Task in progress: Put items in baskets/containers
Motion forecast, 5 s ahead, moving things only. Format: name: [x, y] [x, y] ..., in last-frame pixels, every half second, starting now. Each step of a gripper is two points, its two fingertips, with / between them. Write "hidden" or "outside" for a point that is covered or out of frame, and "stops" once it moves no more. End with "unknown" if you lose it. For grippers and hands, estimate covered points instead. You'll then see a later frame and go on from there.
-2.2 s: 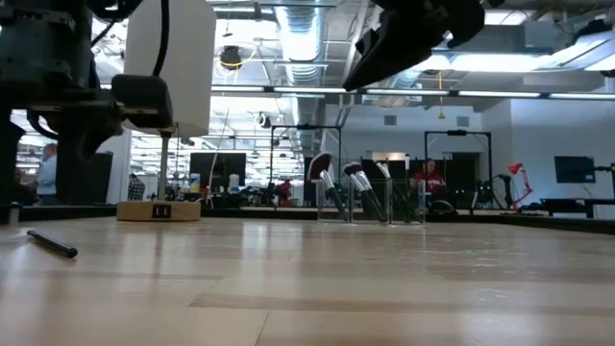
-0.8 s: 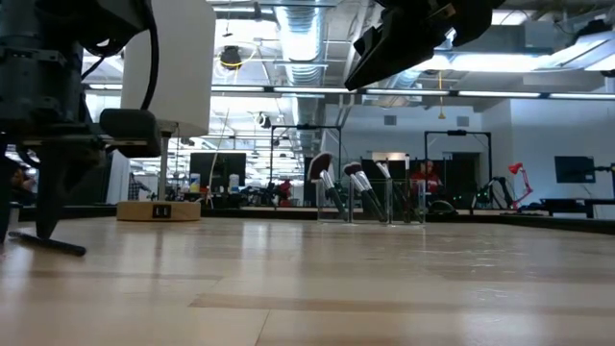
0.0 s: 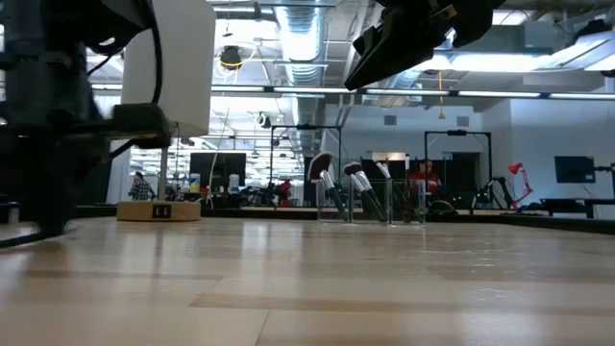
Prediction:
thin black makeup brush: [31, 238] [127, 190] [235, 103] [280, 67] [308, 44] [312, 32] [304, 30] [304, 30] [329, 50] [359, 88] [388, 134]
robot's left gripper: [48, 238]/[52, 237] [140, 185]/[142, 184] [245, 86]/[246, 84] [285, 29]/[286, 28] outside outside outside outside outside [311, 31]/[314, 18] [291, 3]/outside
robot's right gripper: [352, 84]/[348, 85] [353, 97]/[348, 101] [315, 103]/[311, 111] [322, 21]/[312, 46] outside/[325, 17] outside/[314, 13] outside/[290, 20] [297, 7]/[295, 18] [308, 39]/[307, 40] [360, 107]/[361, 108] [388, 148]/[390, 148]

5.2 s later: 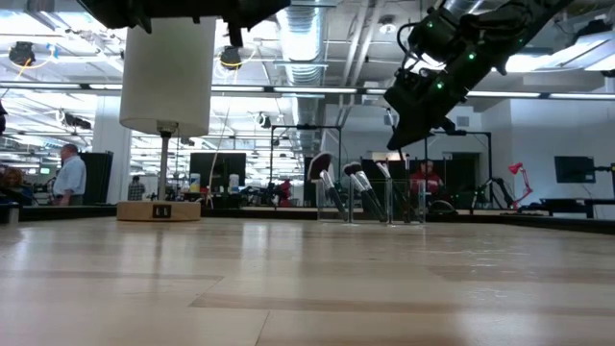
thin black makeup brush: [400, 153] [404, 174] [407, 187] stops
robot's left gripper: outside outside outside outside outside outside [241, 15]/outside outside outside outside outside
robot's right gripper: [389, 149]/[390, 149] [385, 154]/[386, 155] [385, 171]/[385, 171] [382, 124]/[382, 124] [388, 115]/[389, 115] [397, 107]/[398, 108] [403, 105]/[404, 106] [389, 95]/[389, 96] [387, 82]/[387, 83] [404, 82]/[404, 84] [368, 57]/[369, 60]

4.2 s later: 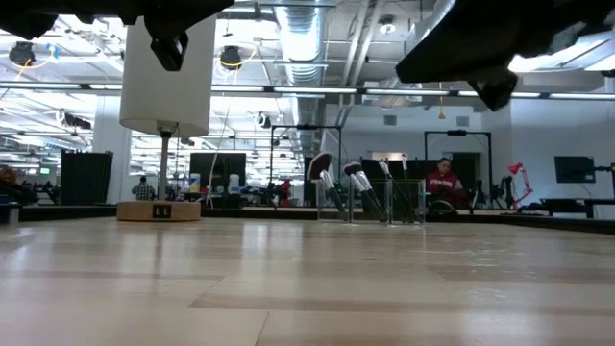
robot's right gripper: [399, 75]/[399, 76] [390, 79]/[391, 80] [350, 70]/[351, 72] [536, 130]/[538, 132] outside outside outside outside [579, 73]/[597, 82] [556, 70]/[573, 77] outside

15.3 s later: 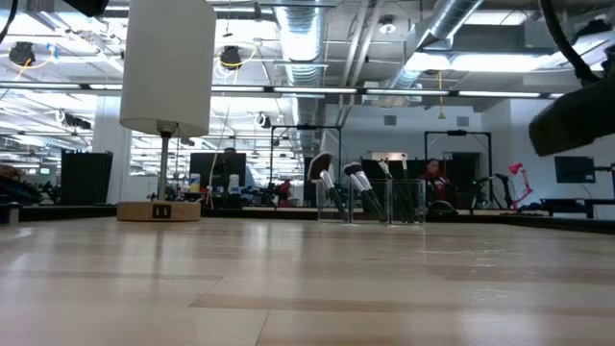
robot's right gripper: outside outside outside [397, 40]/[422, 44] [474, 35]/[494, 38] outside outside outside outside outside outside

